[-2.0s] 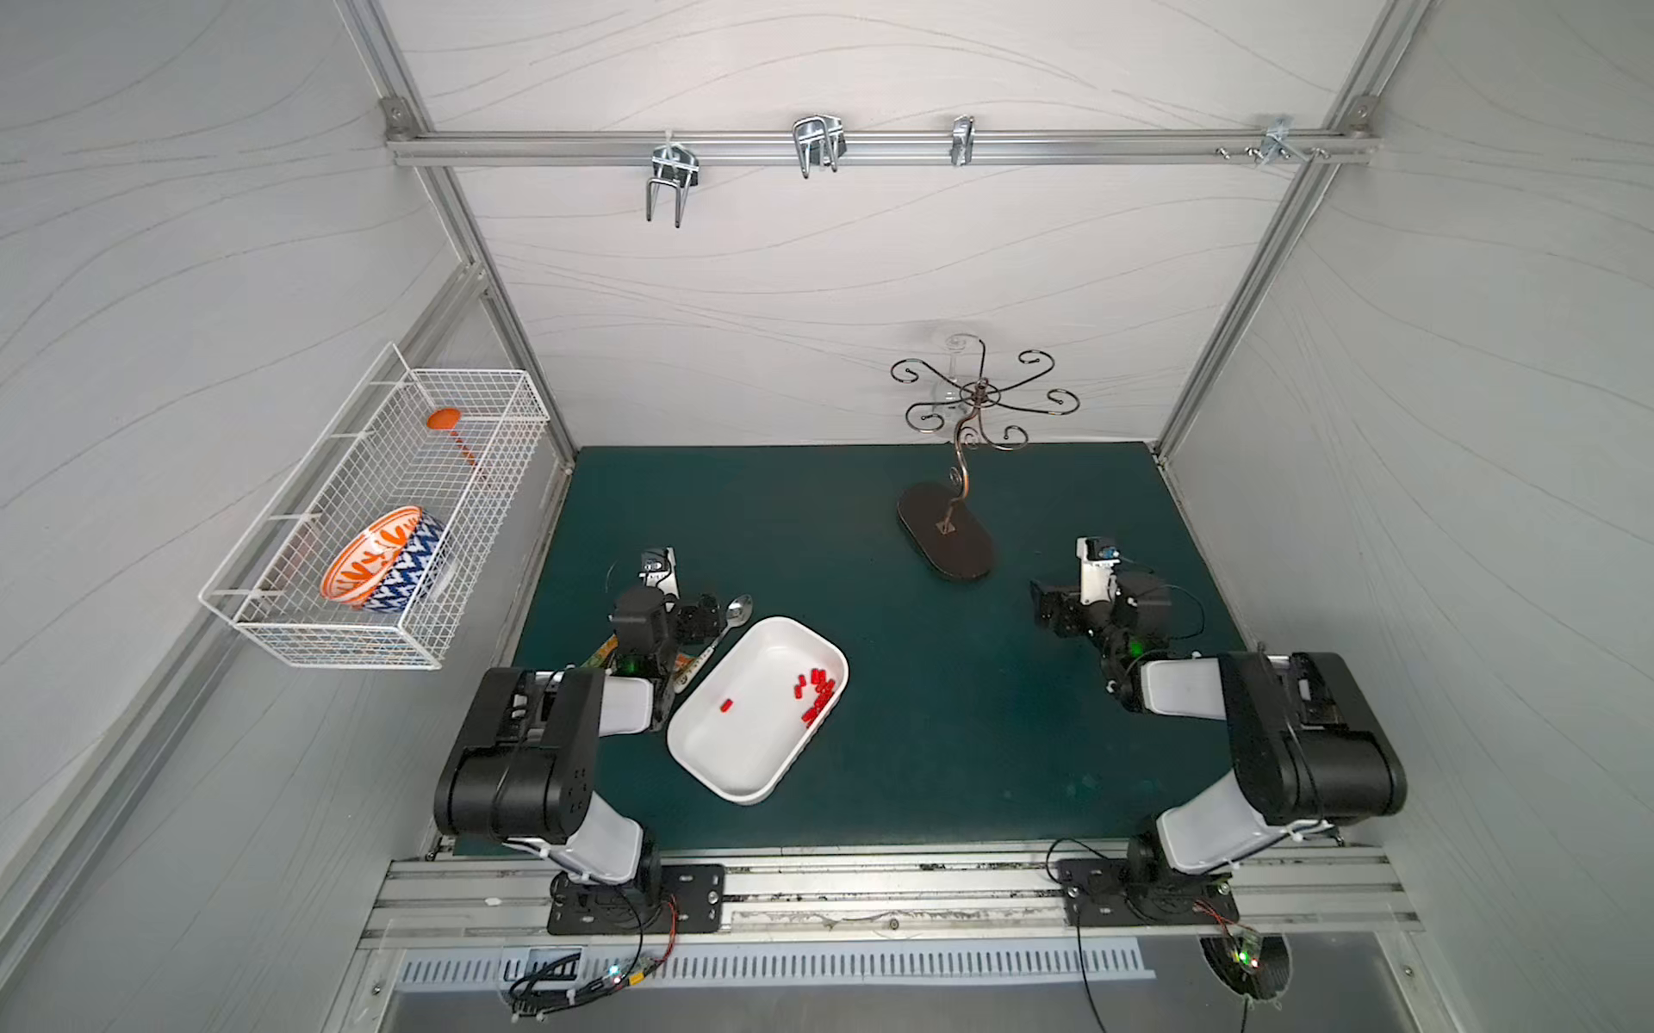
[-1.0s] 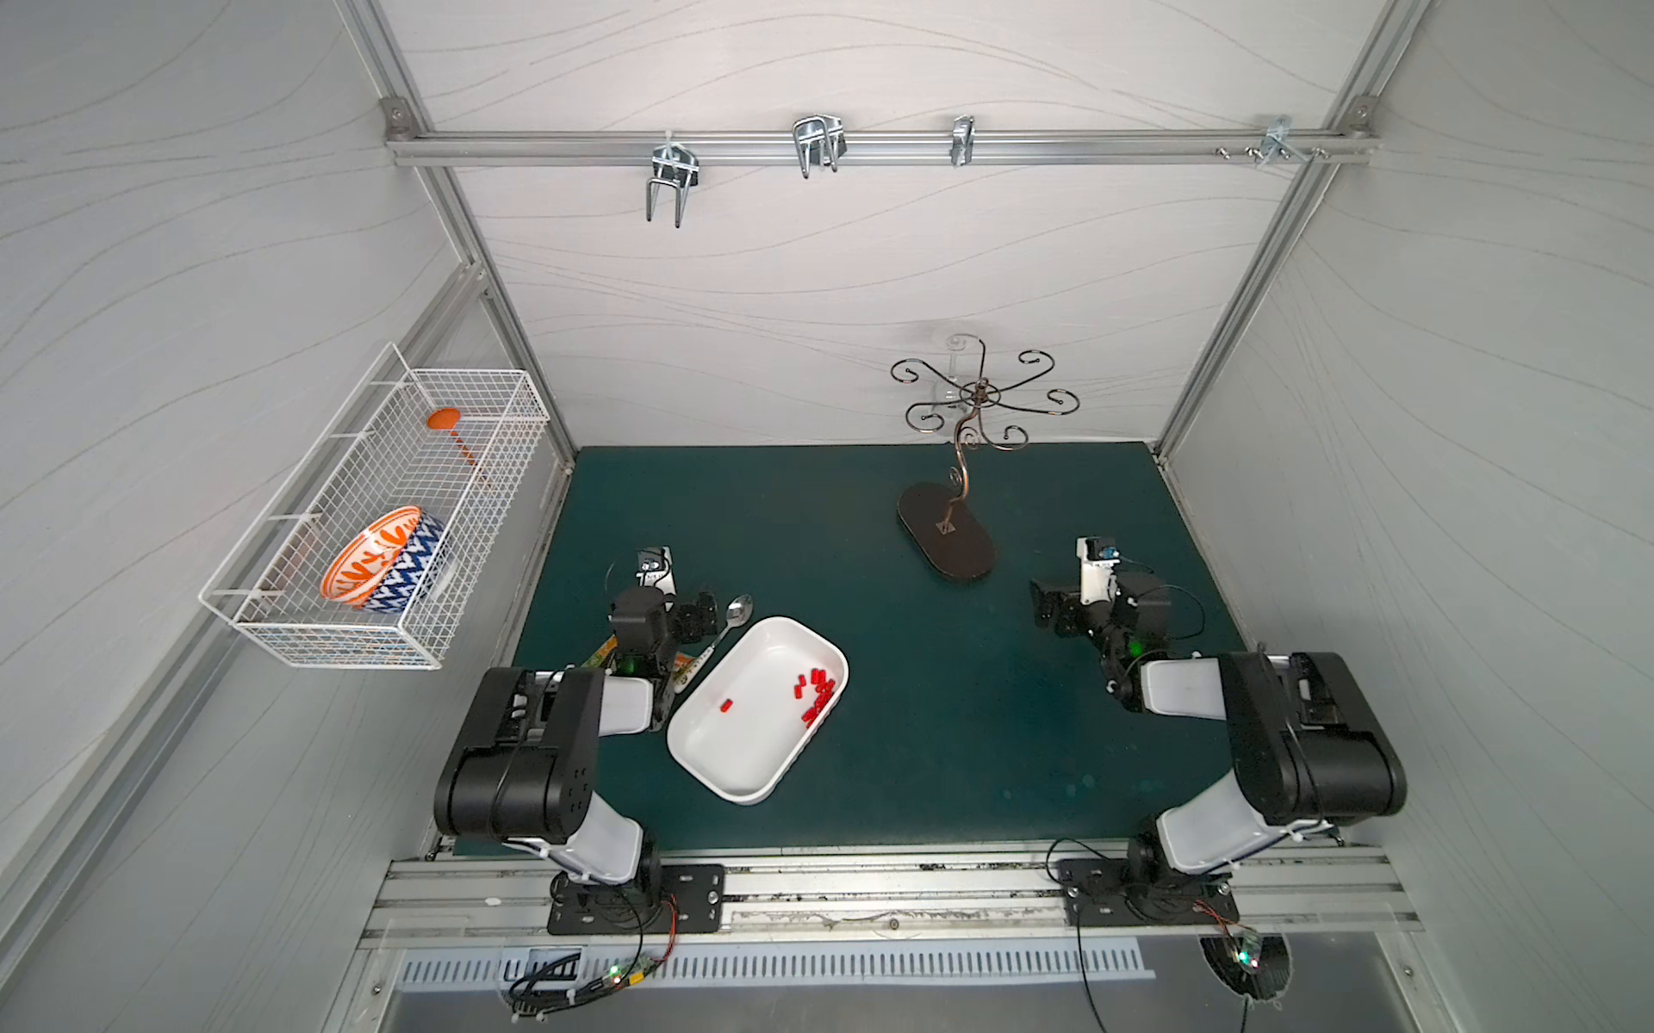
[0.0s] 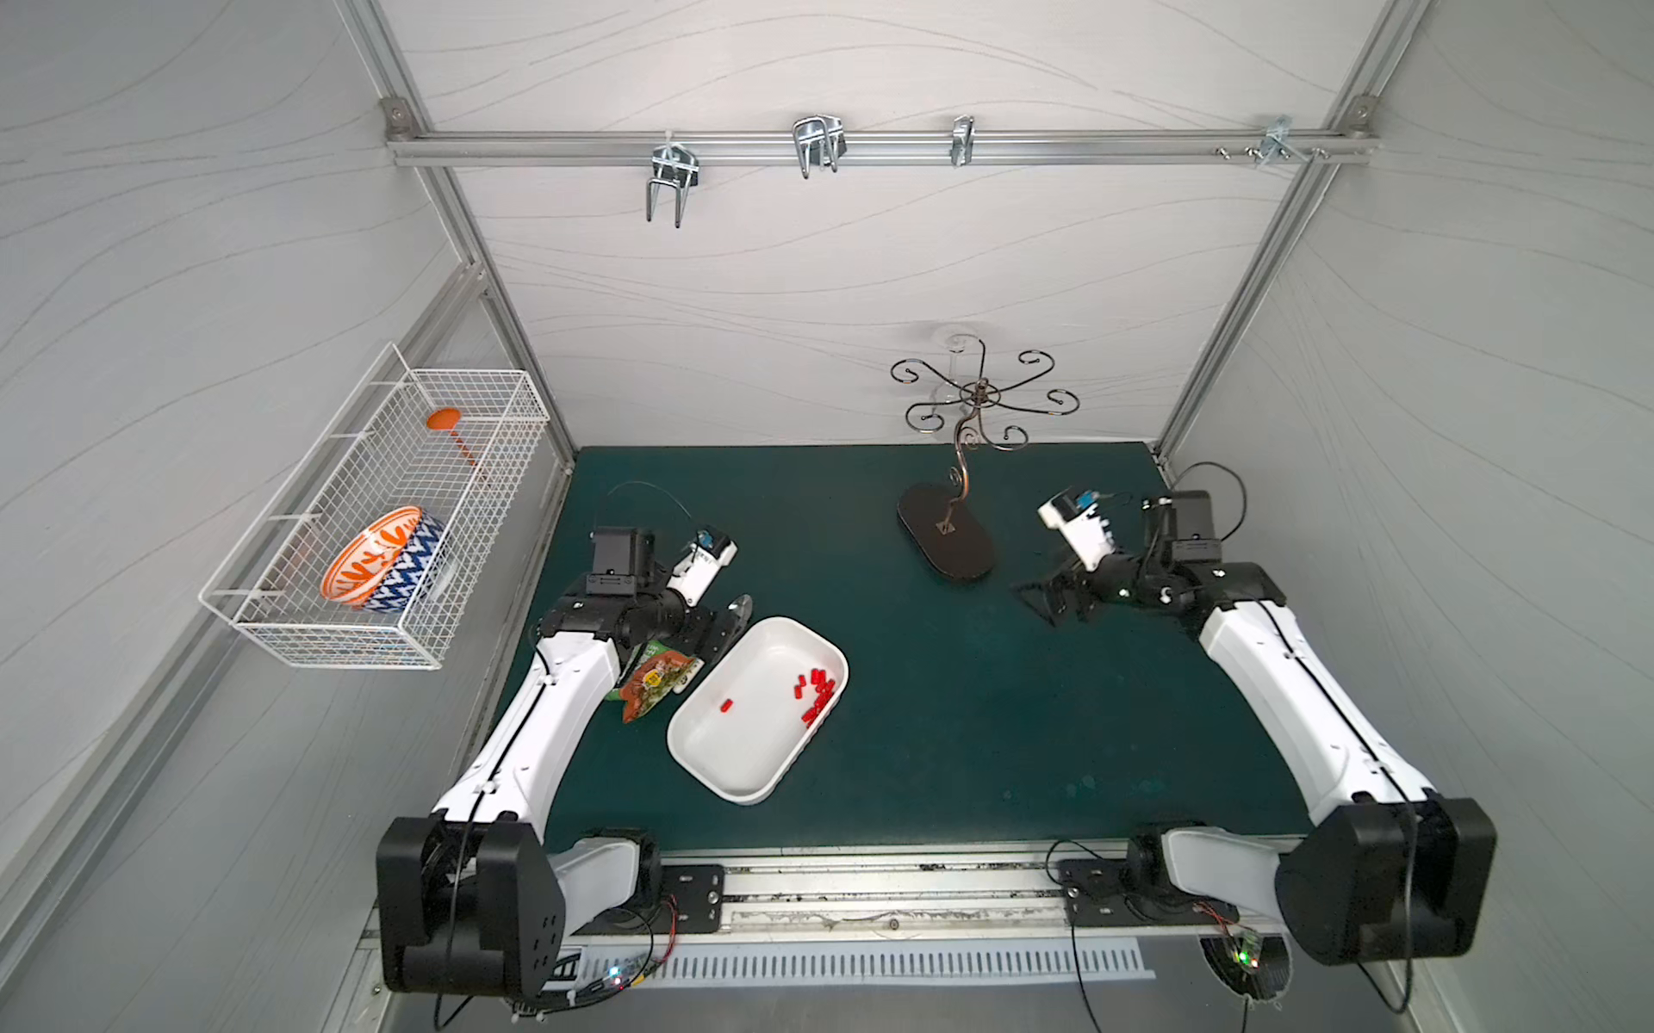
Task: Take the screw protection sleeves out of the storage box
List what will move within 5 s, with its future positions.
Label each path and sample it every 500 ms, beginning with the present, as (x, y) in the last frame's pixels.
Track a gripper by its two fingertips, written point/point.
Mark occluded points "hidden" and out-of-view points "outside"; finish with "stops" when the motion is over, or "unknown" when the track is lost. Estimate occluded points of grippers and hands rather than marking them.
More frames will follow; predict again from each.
white storage box: (757, 708) (757, 708) (759, 701) (759, 658) (757, 656) (757, 656) (757, 656) (757, 657) stops
red screw sleeve: (726, 705) (726, 705) (728, 698) (727, 669) (729, 669) hidden hidden hidden hidden hidden hidden
red screw sleeve: (801, 679) (801, 679) (801, 673) (787, 621) (783, 617) (783, 617) (783, 617) (782, 620) (780, 621) (778, 618) hidden
red screw sleeve: (799, 692) (799, 692) (799, 683) (788, 634) (786, 630) (786, 630) (786, 630) (784, 633) (784, 635) (785, 633) hidden
left gripper: (724, 648)/(744, 615) (752, 663)/(781, 638) (768, 642)/(790, 623) (729, 601)/(745, 588) (716, 658)/(744, 642) (697, 760)/(737, 756) (703, 753)/(738, 750) (708, 747)/(742, 744) (716, 737)/(750, 735) (727, 734)/(763, 731) (748, 745)/(782, 740)
right gripper: (1013, 589)/(1049, 625) (989, 666)/(1034, 694) (985, 682)/(1031, 708) stops

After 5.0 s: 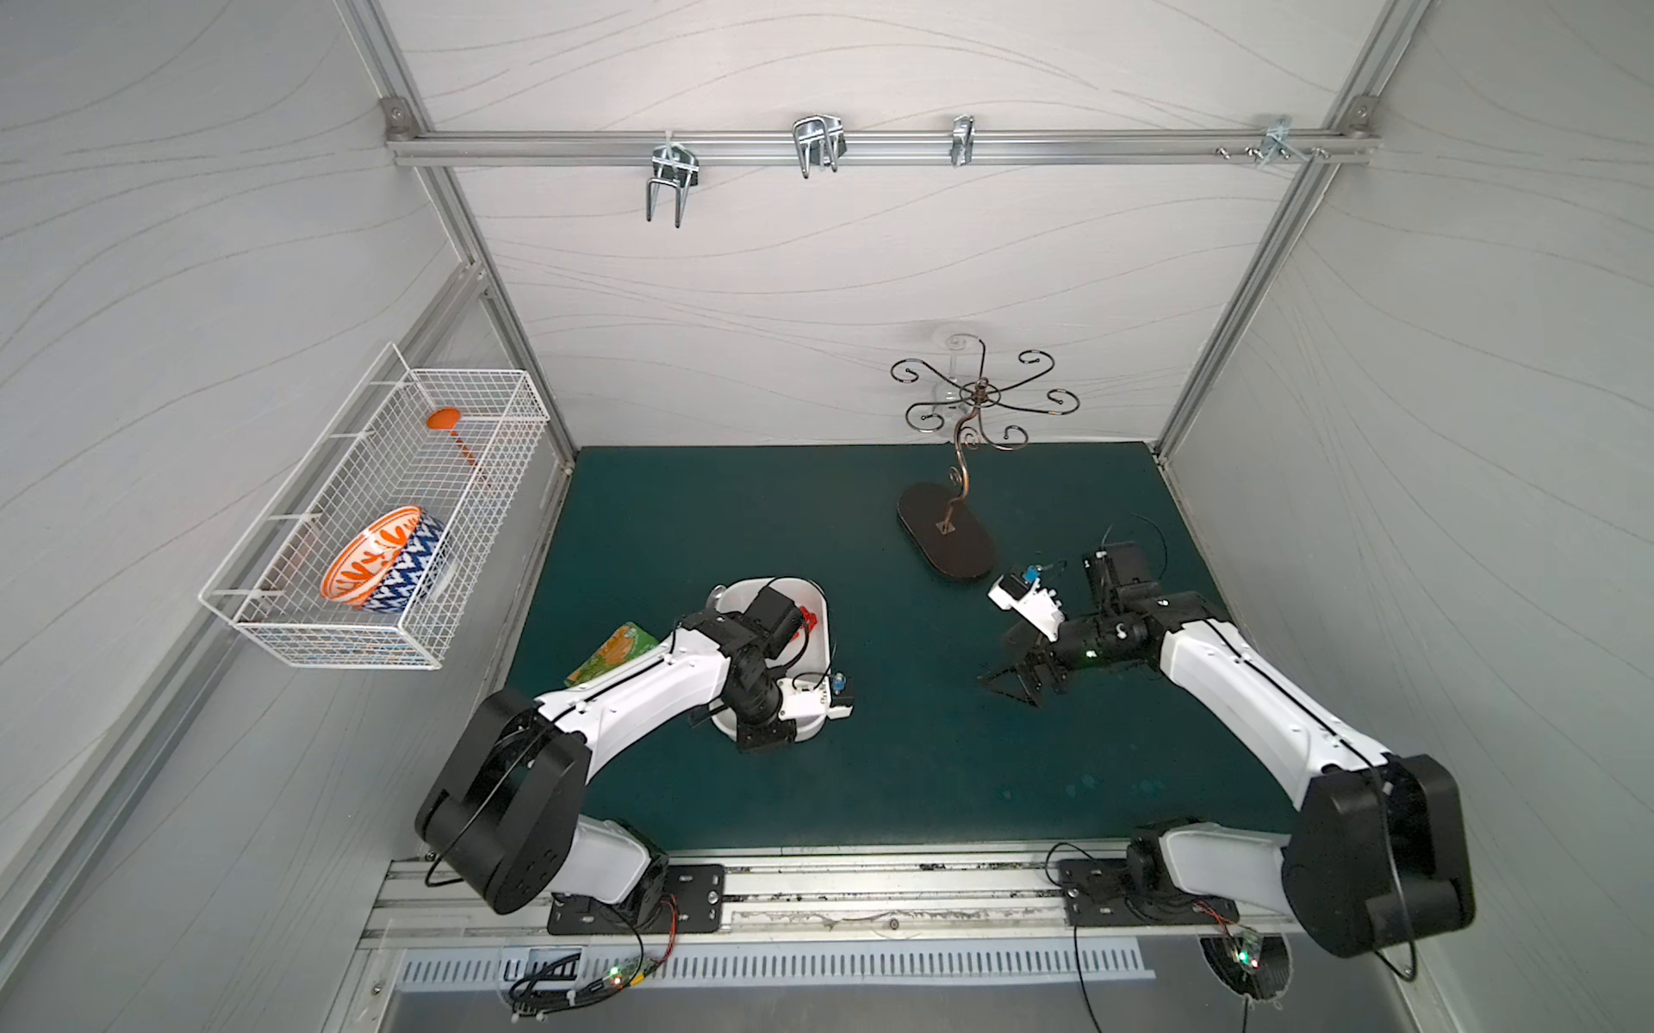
left gripper: (749, 746)/(783, 741) (738, 715)/(773, 712) (728, 685)/(765, 685) (726, 667)/(762, 667) (727, 668)/(757, 669) (728, 670)/(751, 671) (729, 671)/(745, 674) (731, 671)/(742, 671) (734, 670)/(744, 670) (748, 661)/(759, 661) (795, 649)/(805, 649)

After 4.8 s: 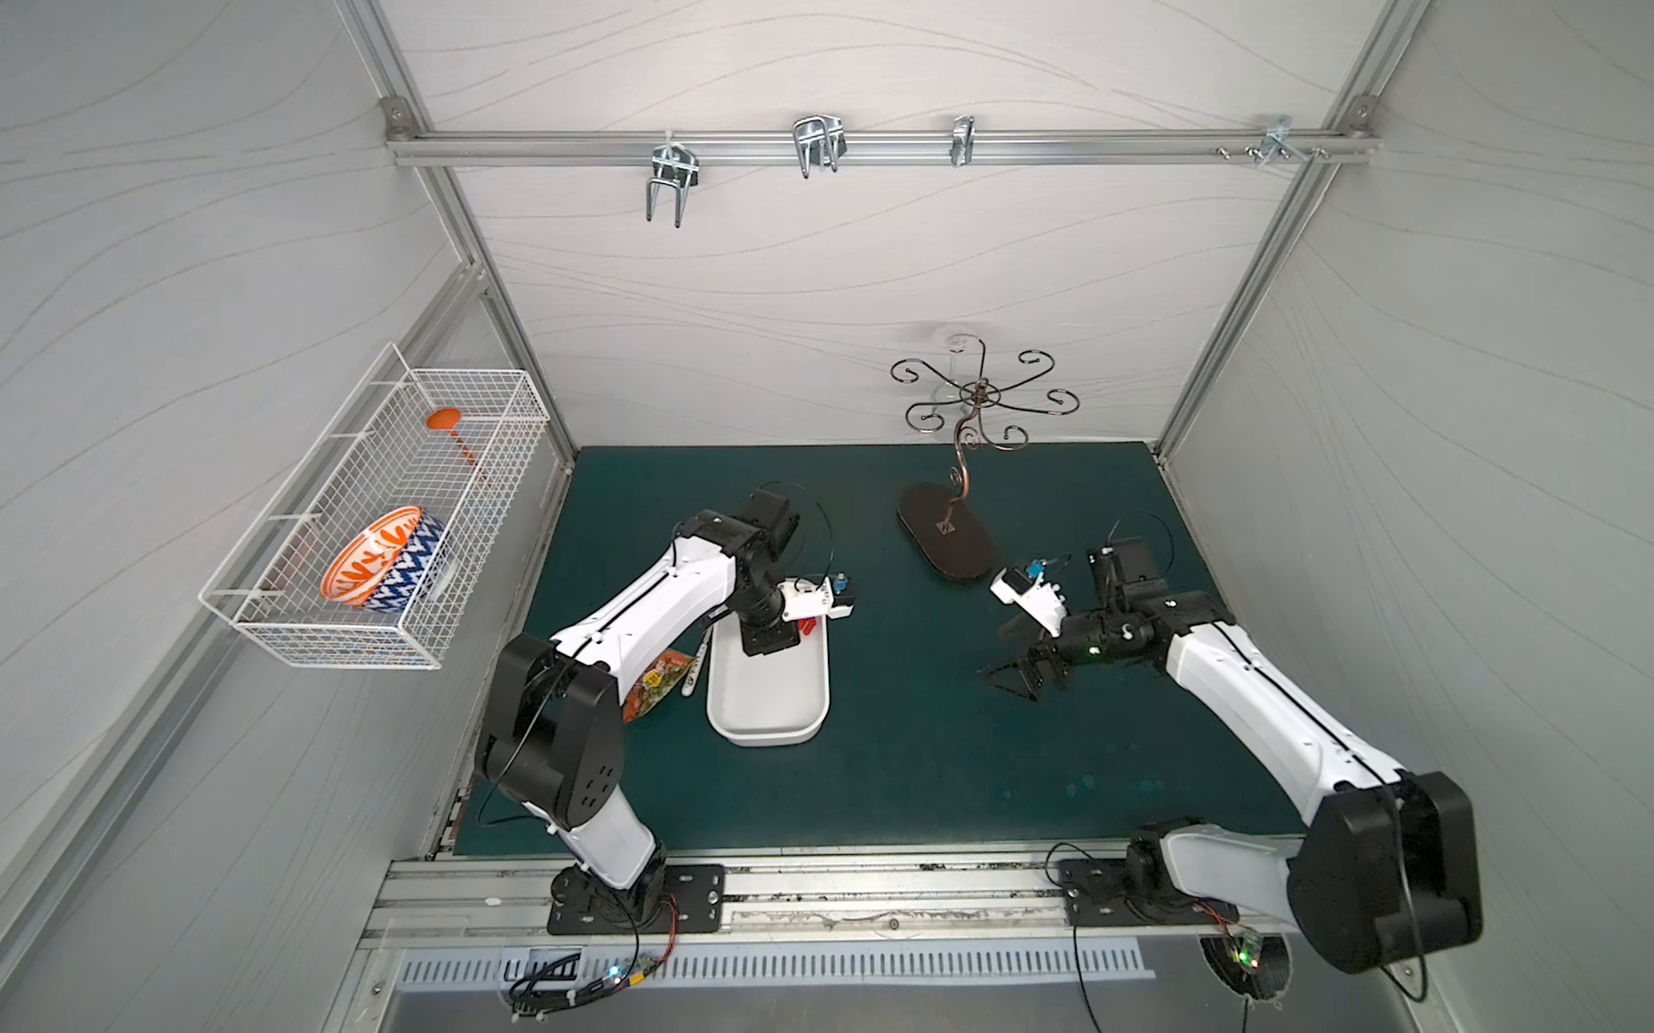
left gripper: (765, 651)/(775, 651) (839, 647)/(849, 646) (882, 643)/(892, 640) (886, 645)/(902, 642) (837, 646)/(859, 642) (756, 641)/(780, 637) (727, 630)/(752, 629) (730, 618)/(753, 620) (739, 620)/(757, 625) stops
right gripper: (985, 674)/(1034, 700) (1018, 639)/(1057, 668) (1034, 622)/(1067, 653) (1034, 622)/(1067, 653) (1004, 633)/(1045, 660) (955, 650)/(1008, 672) (949, 647)/(1003, 670) stops

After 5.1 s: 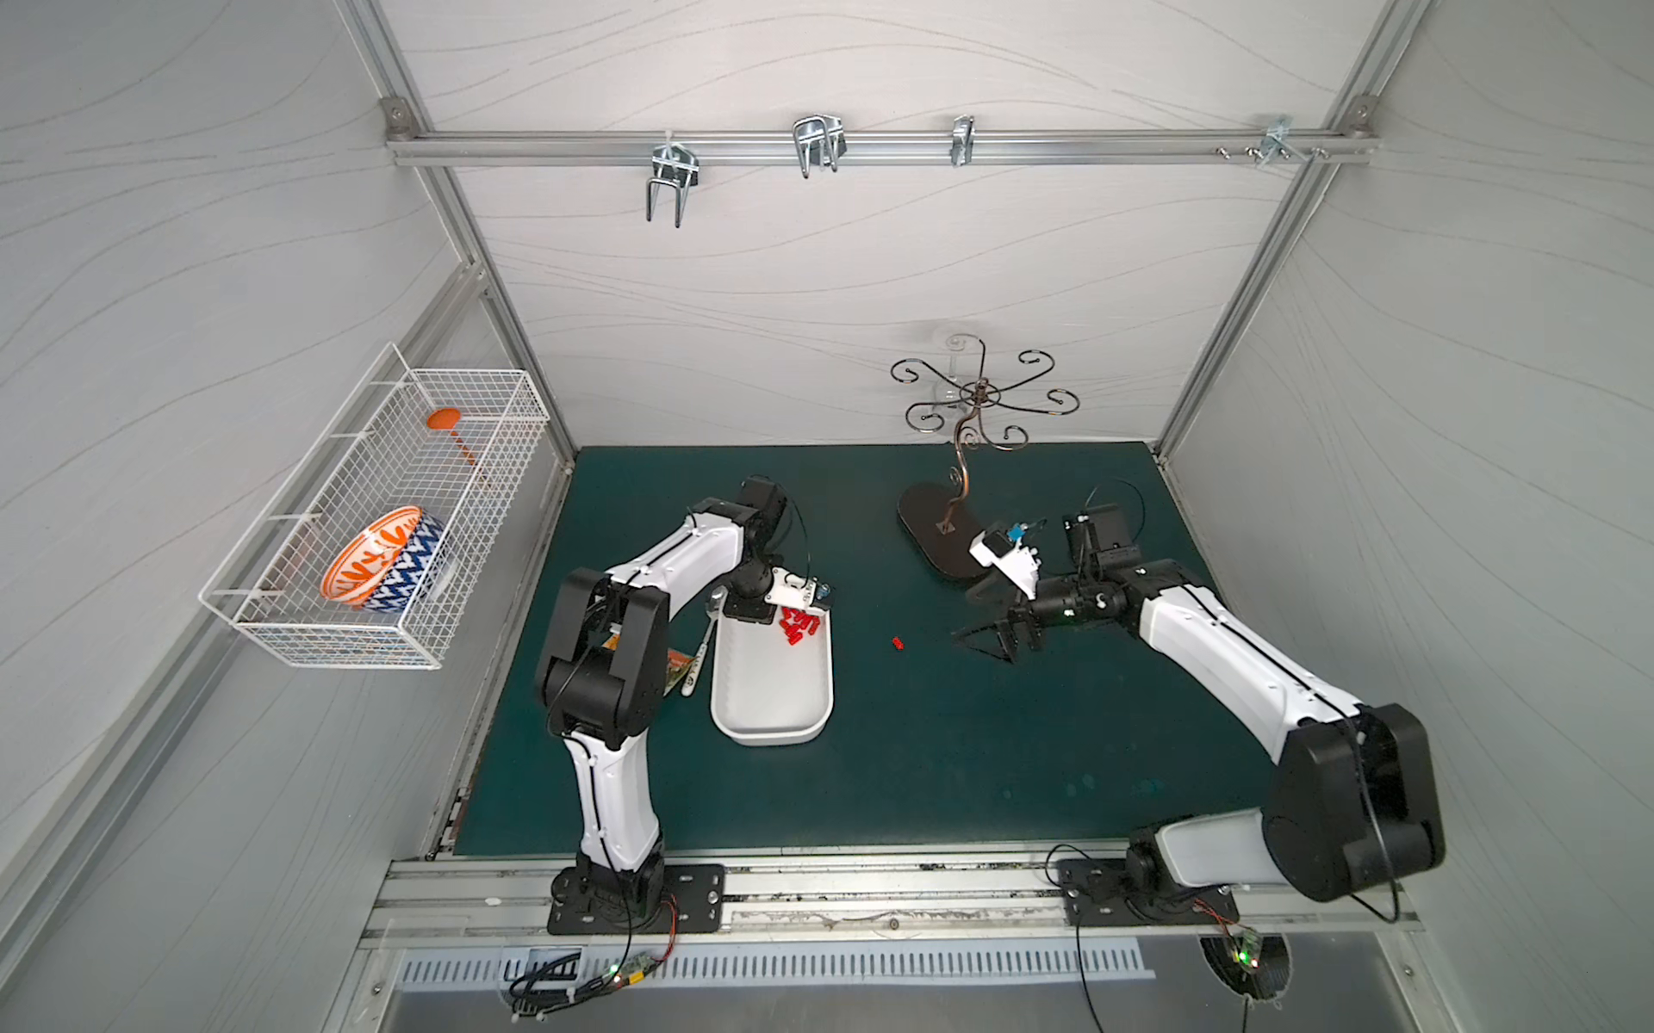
left gripper: (744, 620)/(755, 622) (770, 617)/(781, 617) (873, 622)/(884, 620) (876, 625)/(886, 622) (843, 626)/(867, 620) (787, 647)/(813, 637) (757, 677)/(783, 664) (762, 677)/(788, 664) (778, 653)/(799, 640) stops
right gripper: (951, 635)/(1008, 661) (972, 617)/(1023, 646) (1010, 586)/(1054, 620) (1010, 586)/(1054, 620) (992, 592)/(1040, 624) (948, 617)/(1005, 641) (929, 637)/(988, 656) (938, 628)/(995, 651) stops

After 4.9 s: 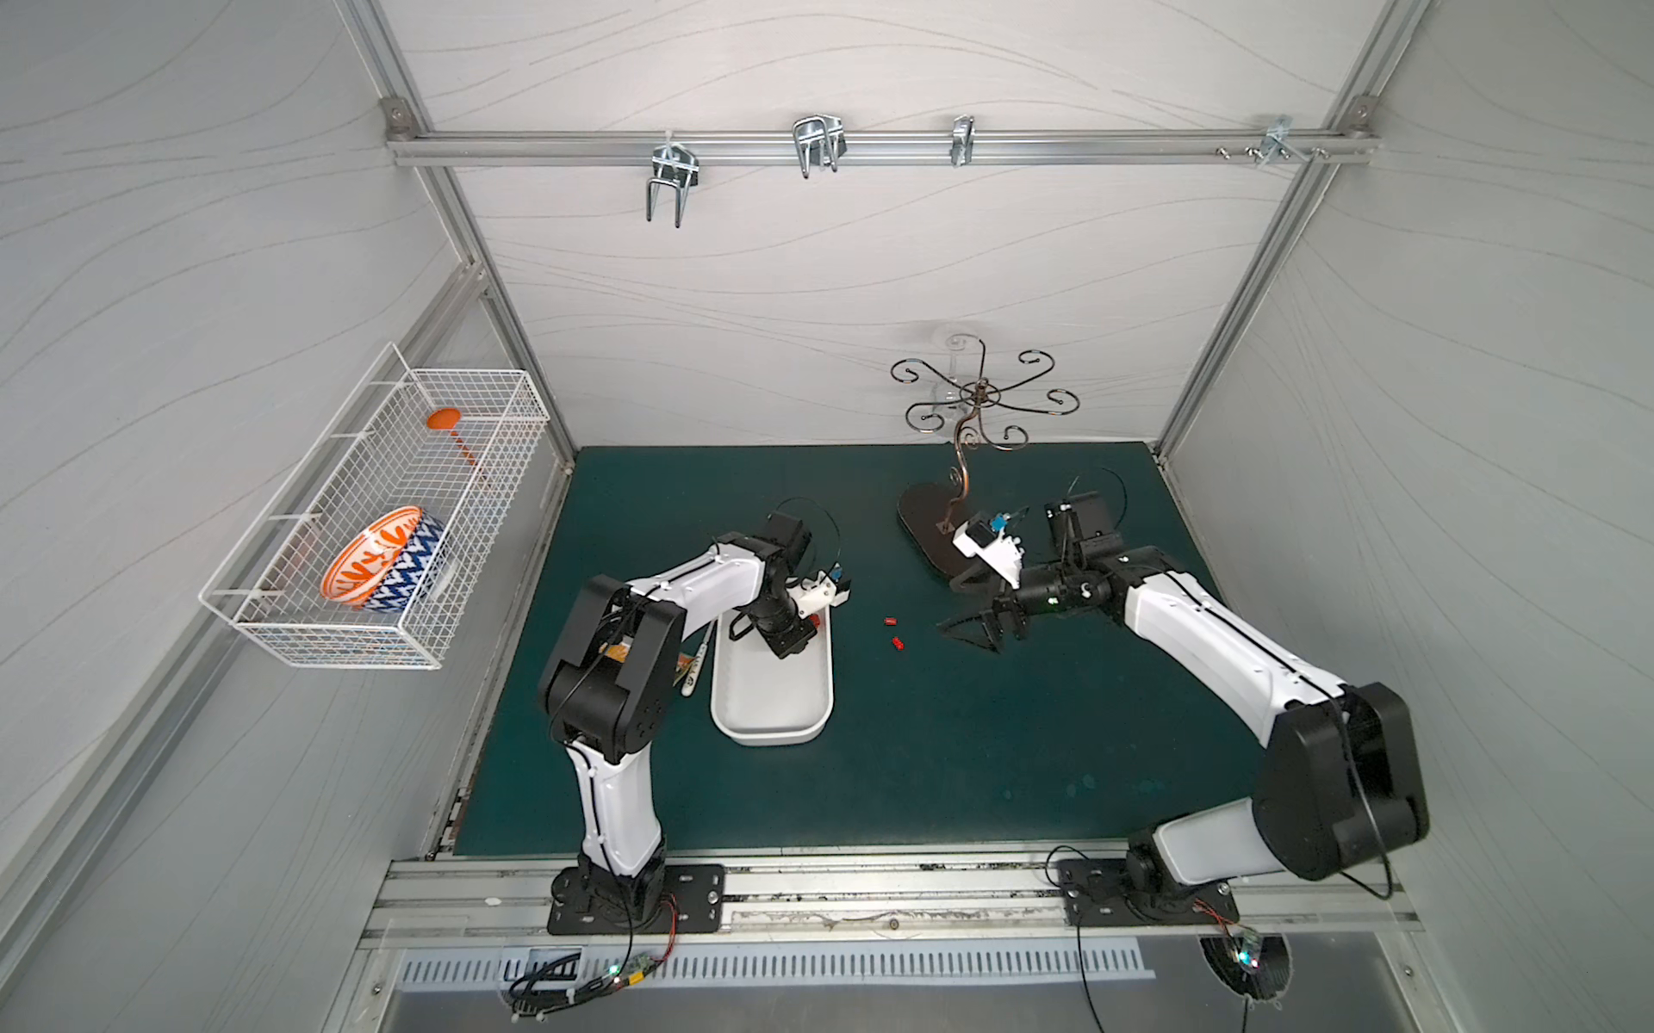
left gripper: (786, 656)/(806, 643) (791, 651)/(804, 643) (788, 646)/(804, 638) (788, 648)/(808, 636) (777, 644)/(800, 631) (772, 642)/(797, 631) (756, 658)/(782, 645) (754, 661)/(778, 648) (761, 655)/(774, 646) (760, 655)/(771, 648) (768, 629)/(778, 621)

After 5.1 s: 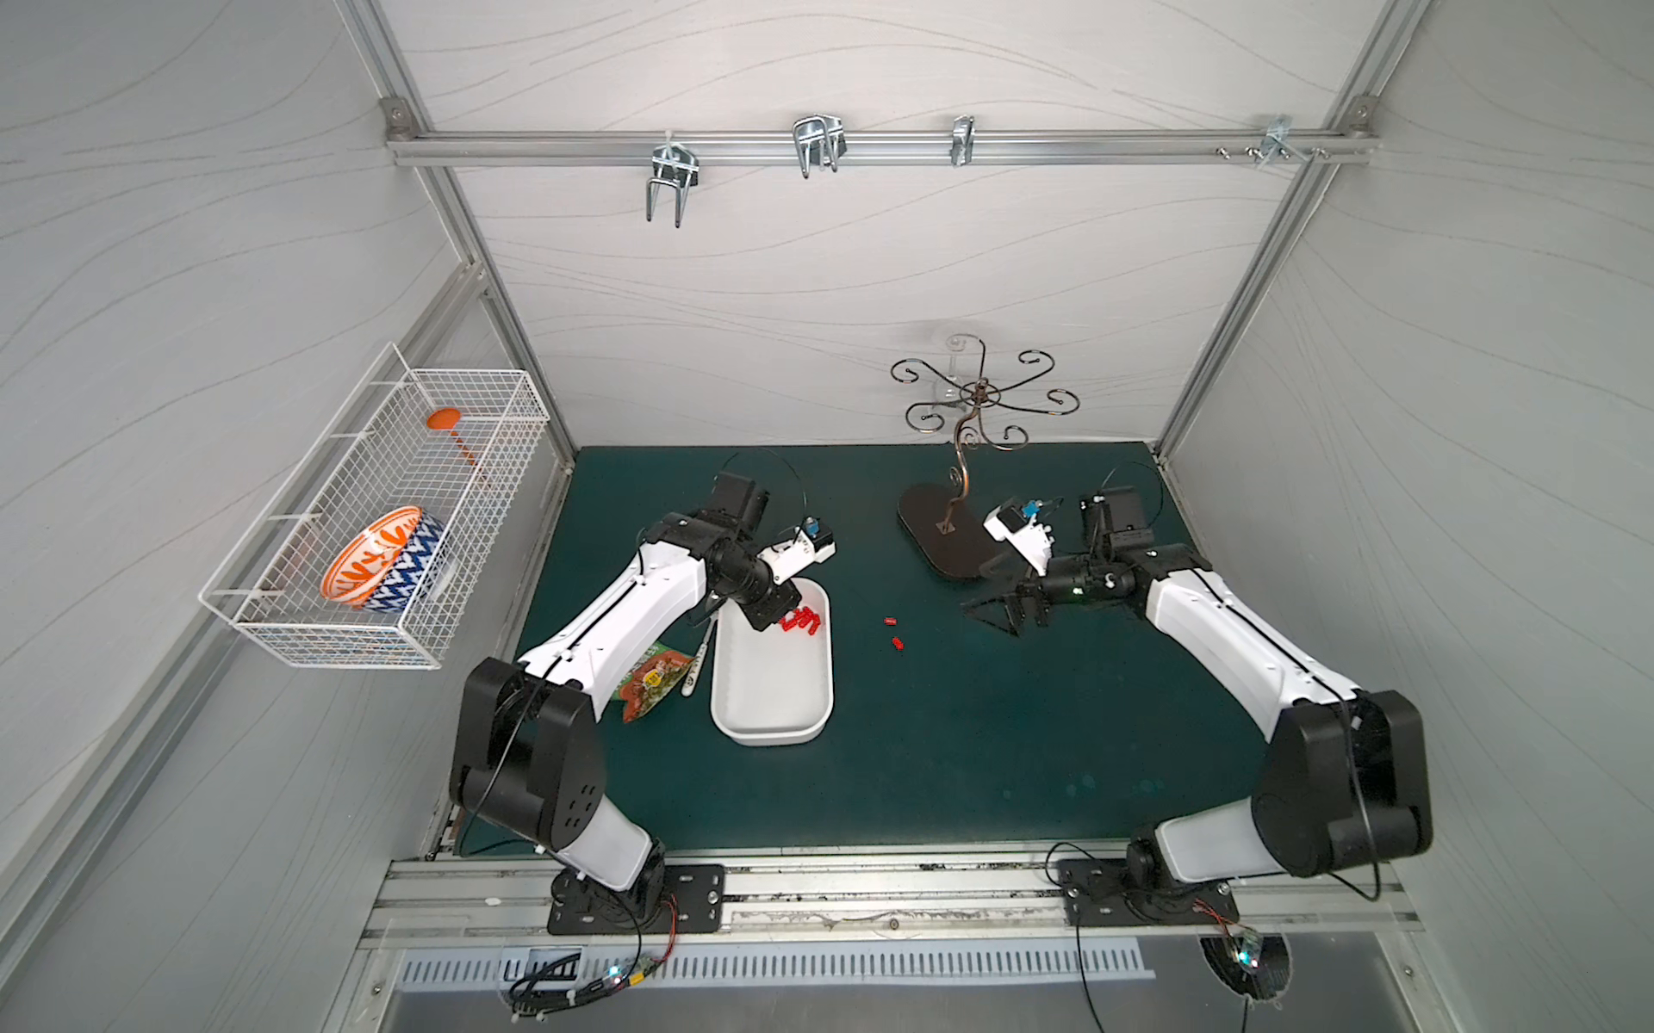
left gripper: (770, 622)/(781, 615) (836, 619)/(846, 611) (861, 626)/(872, 618) (865, 629)/(877, 621) (838, 630)/(860, 619) (797, 630)/(820, 618) (769, 636)/(792, 623) (775, 633)/(797, 620) stops
right gripper: (961, 609)/(1016, 635) (980, 601)/(1028, 630) (998, 619)/(1046, 647) (1010, 613)/(1055, 640) (988, 624)/(1036, 647) (947, 643)/(1001, 663) (921, 664)/(979, 680) (926, 659)/(984, 676) stops

